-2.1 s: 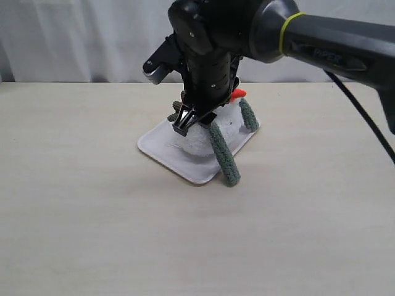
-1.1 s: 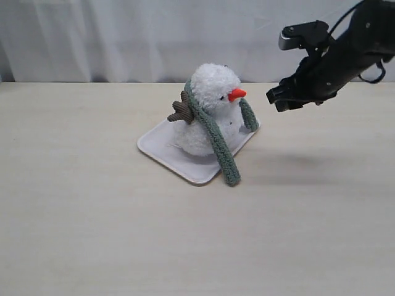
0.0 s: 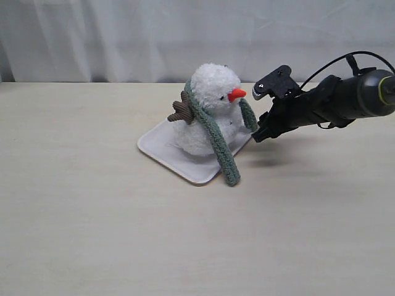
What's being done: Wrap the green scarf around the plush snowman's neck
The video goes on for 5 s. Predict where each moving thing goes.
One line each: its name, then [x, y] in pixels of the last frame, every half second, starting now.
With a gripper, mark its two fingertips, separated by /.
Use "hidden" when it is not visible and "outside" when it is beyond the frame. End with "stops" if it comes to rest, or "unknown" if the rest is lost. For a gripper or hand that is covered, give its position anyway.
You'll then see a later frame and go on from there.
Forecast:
green scarf: [220, 131] [216, 131] [214, 130] [209, 129] [210, 128] [210, 128] [208, 129] [187, 135] [160, 142] stops
plush snowman: [209, 112] [207, 111] [206, 111] [202, 109] [202, 109] [202, 109] [199, 110] [180, 115] [156, 120] stops
white tray: [198, 141] [198, 141] [196, 140] [193, 138] [193, 138] [193, 138] [191, 139] [177, 143] [158, 149] stops
robot's right gripper: [259, 127]/[276, 115] [248, 123]/[264, 109] [238, 144]/[253, 131] [230, 142]/[245, 130] [247, 124]/[253, 120] [257, 105]/[258, 104] [250, 112]/[252, 112] [238, 128]/[240, 128] [225, 153]/[227, 153] [233, 130]/[234, 130] [269, 110]/[271, 109]

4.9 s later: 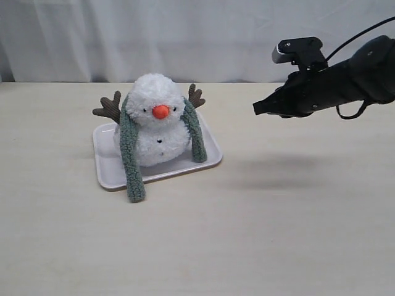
green scarf: [157, 142] [157, 142] [157, 142] [157, 142] [156, 142] [154, 142] [153, 145] [152, 144] [152, 148] [149, 152] [152, 150]
robot's right gripper: [267, 109]/[269, 109] [224, 136]/[235, 130] [190, 143]/[218, 125] [199, 155]/[225, 136] [198, 151]/[208, 145] [192, 147]/[194, 146] [184, 165]/[186, 164] [181, 157]/[183, 156] [181, 170]/[183, 169] [183, 183]/[184, 182] [180, 185]/[187, 180]

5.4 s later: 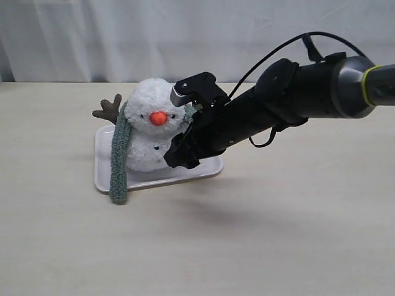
robot's right gripper: [167, 160]/[190, 146] [213, 194]/[241, 172] [243, 165]/[245, 164] [240, 109]/[242, 108] [277, 52]/[280, 51] outside outside stops

